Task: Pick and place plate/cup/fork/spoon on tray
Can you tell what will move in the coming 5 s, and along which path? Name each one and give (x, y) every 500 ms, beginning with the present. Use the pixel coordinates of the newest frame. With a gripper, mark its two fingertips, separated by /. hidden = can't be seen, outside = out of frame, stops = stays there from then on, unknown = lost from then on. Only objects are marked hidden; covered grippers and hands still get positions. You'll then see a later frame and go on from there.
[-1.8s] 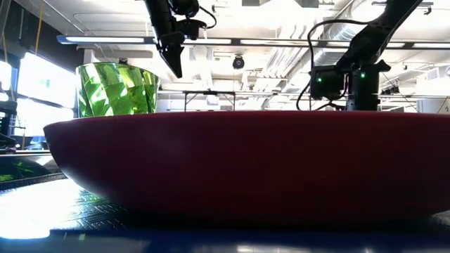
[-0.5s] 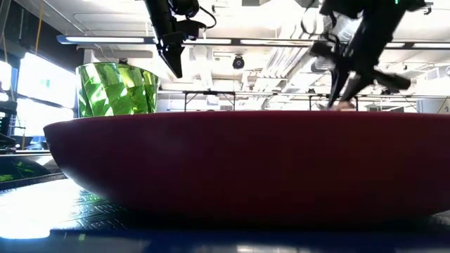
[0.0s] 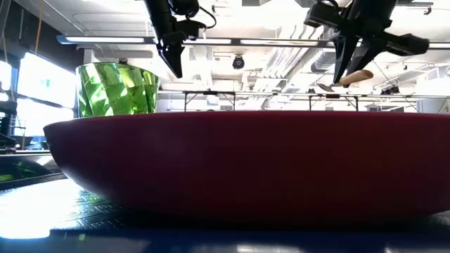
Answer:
red plate: (281, 166) (281, 166) (281, 166) (281, 166) (292, 141) (282, 148) (271, 163) stops
wooden-handled spoon: (345, 81) (380, 94) (401, 101) hidden hidden hidden hidden hidden hidden hidden hidden
robot's right gripper: (338, 84)/(340, 85) (371, 97)/(375, 98) (395, 110)/(400, 112) (430, 101)/(437, 103) (434, 139)/(441, 140) (441, 146)/(449, 147) (431, 118)/(438, 118) outside outside outside outside

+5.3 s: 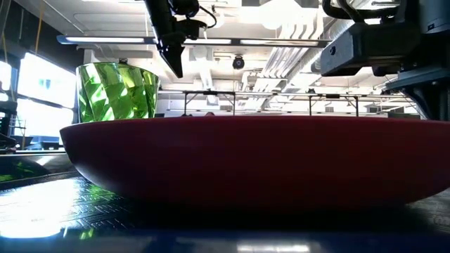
red plate: (271, 163) (268, 163) (262, 163) stops
robot's right gripper: outside outside outside outside outside outside outside (382, 64)/(398, 64) (416, 58)/(429, 58) outside outside

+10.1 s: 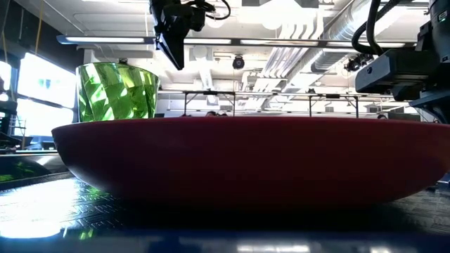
robot's left gripper: (180, 69)/(181, 67) (180, 69)/(181, 67) (180, 69)/(181, 67) (180, 68)/(181, 67) (176, 36)/(176, 33) outside (131, 0)/outside (122, 31)/(119, 25) (110, 54)/(107, 49) (111, 70)/(108, 65) (114, 70)/(113, 66)
robot's right gripper: outside outside outside outside (356, 83)/(363, 87) (316, 38)/(320, 43) outside outside outside/(281, 4) outside outside/(370, 2)

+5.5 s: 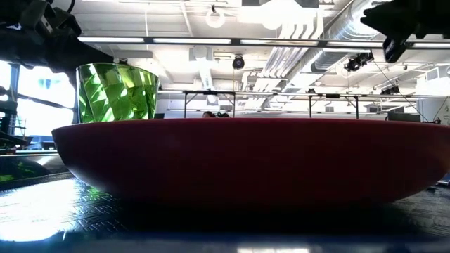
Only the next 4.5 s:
robot's left gripper: (116, 65)/(114, 61) (112, 73)/(110, 70) (115, 62)/(113, 59) (113, 75)/(111, 71) stops
robot's right gripper: (365, 15)/(363, 20) (362, 32)/(358, 37) (366, 46)/(362, 51) (364, 55)/(361, 60) stops

